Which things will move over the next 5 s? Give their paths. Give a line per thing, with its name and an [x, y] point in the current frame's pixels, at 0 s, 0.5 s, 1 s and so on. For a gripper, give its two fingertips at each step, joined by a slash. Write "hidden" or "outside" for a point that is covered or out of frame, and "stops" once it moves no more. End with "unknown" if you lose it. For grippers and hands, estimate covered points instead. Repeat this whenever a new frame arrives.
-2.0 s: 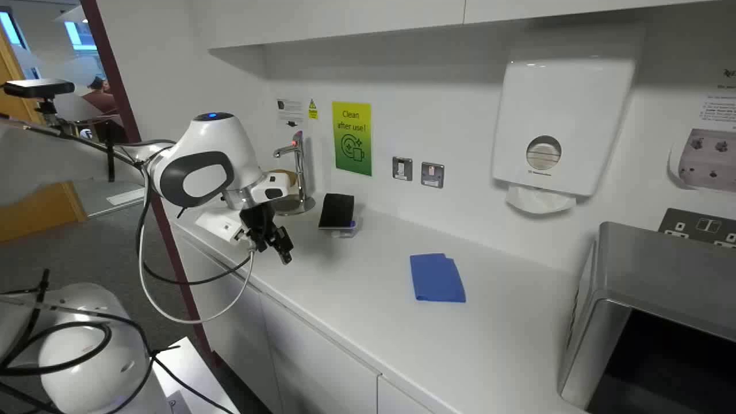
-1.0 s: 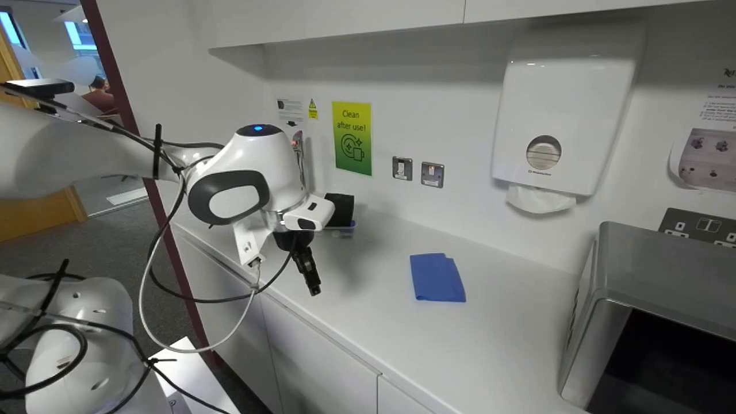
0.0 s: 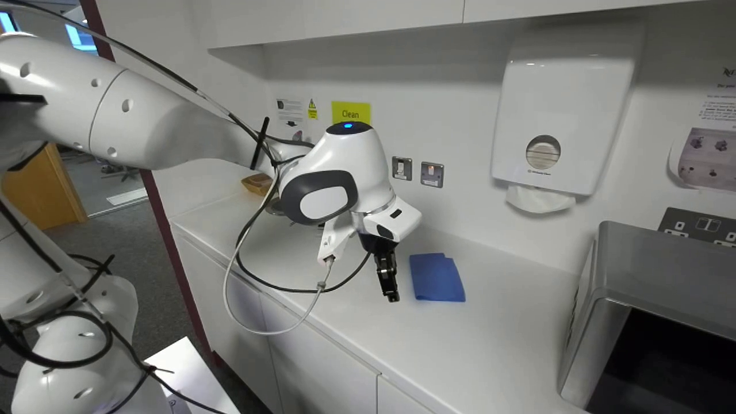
gripper: [396, 300]/[393, 269] [396, 302]/[395, 271] [427, 303]/[436, 274] [442, 287]/[452, 264] [446, 276]/[454, 258] [440, 277]/[446, 260] [435, 278]/[439, 265] [438, 283]/[439, 279] [439, 280]/[439, 280] [438, 283]/[438, 283] [436, 286]/[436, 286]

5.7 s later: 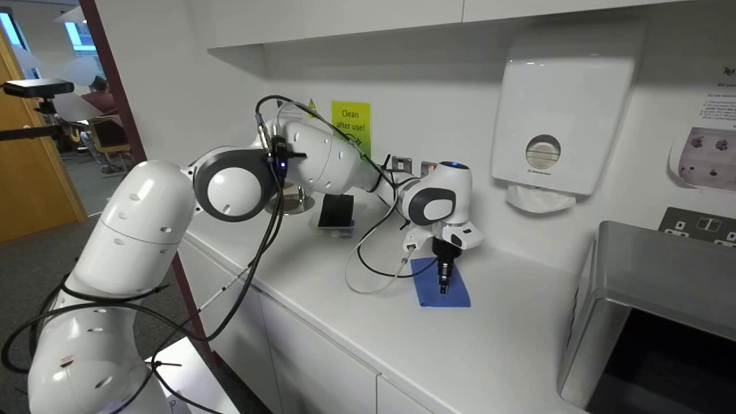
blue folded cloth: [440, 283] [437, 287] [437, 287] [437, 287] [437, 287] [437, 287] [437, 287] [437, 287] [434, 290] [424, 298] [417, 307]
gripper: [443, 293]/[443, 293] [434, 293]/[434, 293] [430, 286]/[430, 286] [448, 281]/[448, 281] [450, 277]/[450, 277] [445, 277]/[445, 277] [438, 282]/[438, 282] [436, 288]/[436, 288] [435, 291]/[435, 291] [422, 299]/[422, 299] [417, 309]/[417, 309]

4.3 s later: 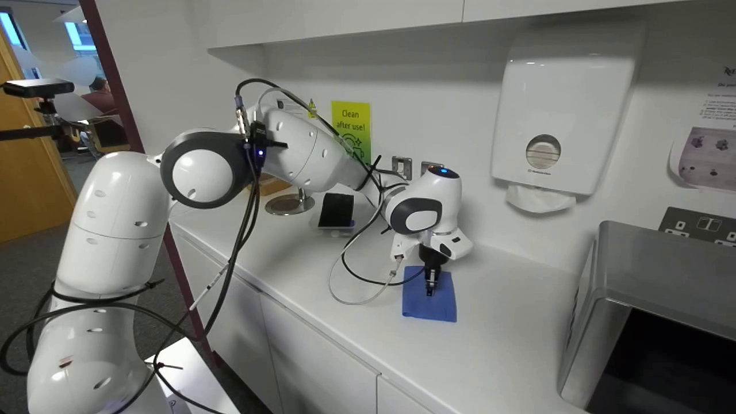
blue folded cloth: [429, 294] [418, 303] [414, 310] [407, 313] [407, 313] [408, 313] [409, 313] [412, 311] [414, 304] [417, 294] [422, 287]
gripper: [429, 295]/[429, 295] [417, 304]/[417, 303] [415, 313]/[415, 312] [404, 312]/[404, 312] [394, 303]/[394, 303] [397, 307]/[397, 306] [402, 316]/[402, 316] [407, 319]/[407, 319] [411, 312]/[411, 312] [411, 299]/[411, 299] [422, 290]/[422, 290]

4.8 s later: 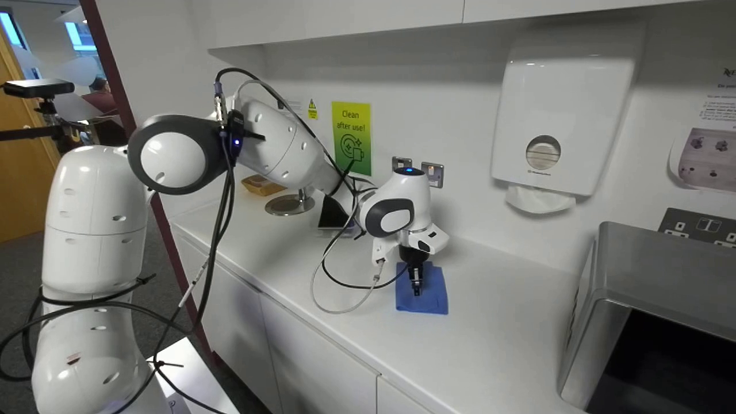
blue folded cloth: [421, 289] [424, 286] [428, 283] [427, 284] [423, 287] [409, 297] [397, 306] [386, 311] [378, 307] [369, 295] [368, 294]
gripper: [417, 295]/[417, 295] [427, 283]/[427, 283] [423, 272]/[423, 272] [422, 277]/[422, 276] [418, 280]/[418, 279] [402, 288]/[402, 288] [392, 297]/[392, 297] [377, 303]/[377, 303] [371, 297]/[371, 297] [360, 284]/[360, 284] [360, 279]/[360, 279]

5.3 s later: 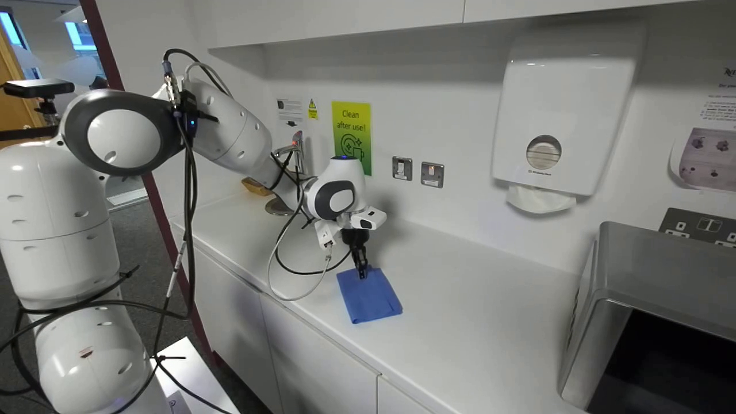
blue folded cloth: [368, 294] [370, 295] [376, 291] [380, 282] [374, 268] [368, 262] [364, 265] [360, 268] stops
gripper: [362, 278]/[362, 278] [366, 284]/[366, 284] [373, 281]/[373, 281] [376, 273]/[376, 273] [371, 259]/[371, 259] [364, 255]/[364, 255] [353, 261]/[353, 261] [344, 274]/[344, 273] [350, 267]/[350, 267] [355, 266]/[355, 265] [363, 272]/[363, 272]

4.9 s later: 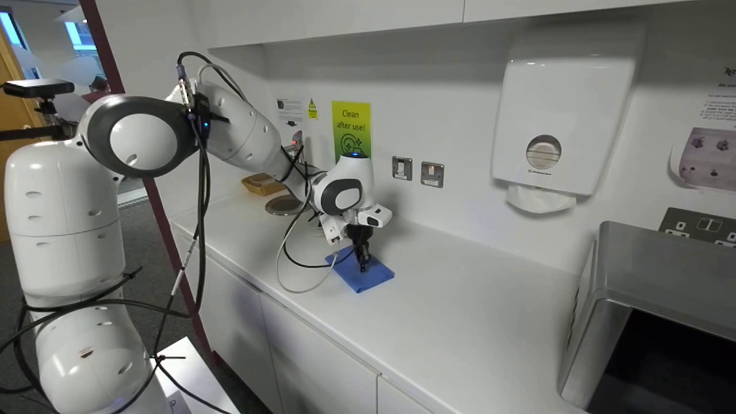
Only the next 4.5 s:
blue folded cloth: [359, 269] [361, 270] [367, 277] [381, 294] [393, 309] [405, 324] stops
gripper: [362, 272]/[362, 272] [364, 275]/[364, 274] [369, 281]/[369, 280] [383, 302]/[383, 302] [407, 337]/[407, 336] [439, 355]/[439, 355] [469, 319]/[469, 318] [434, 275]/[434, 275] [392, 282]/[392, 281] [390, 301]/[391, 301]

